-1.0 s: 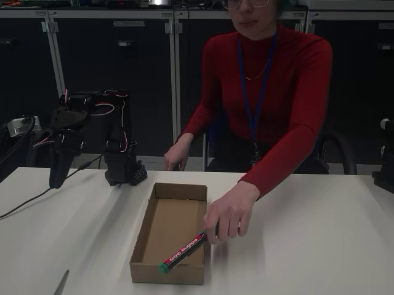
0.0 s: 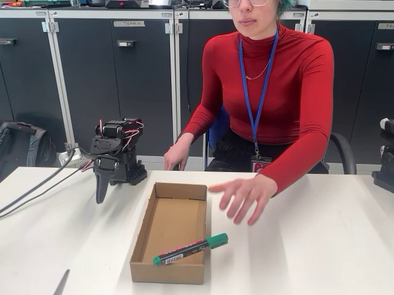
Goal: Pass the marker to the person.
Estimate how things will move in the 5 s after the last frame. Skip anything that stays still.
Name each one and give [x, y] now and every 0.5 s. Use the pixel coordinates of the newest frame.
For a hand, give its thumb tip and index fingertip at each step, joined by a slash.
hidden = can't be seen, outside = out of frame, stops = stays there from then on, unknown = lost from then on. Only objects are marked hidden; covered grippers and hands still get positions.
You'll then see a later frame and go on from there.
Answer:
human hand on the left: [181, 171]/[169, 173] [181, 171]/[169, 173] [181, 171]/[169, 173] [185, 170]/[172, 171] [203, 101]/[209, 88] [235, 120]/[246, 117] [267, 138]/[283, 146] [280, 142]/[296, 155] [226, 141]/[218, 146] [215, 150]/[201, 151] [256, 164]/[257, 167]
human hand on the right: [208, 189]/[222, 209] outside outside outside outside outside [286, 153]/[281, 167] [286, 156]/[281, 169] [284, 159]/[279, 172] [290, 122]/[289, 128] [302, 58]/[306, 56]

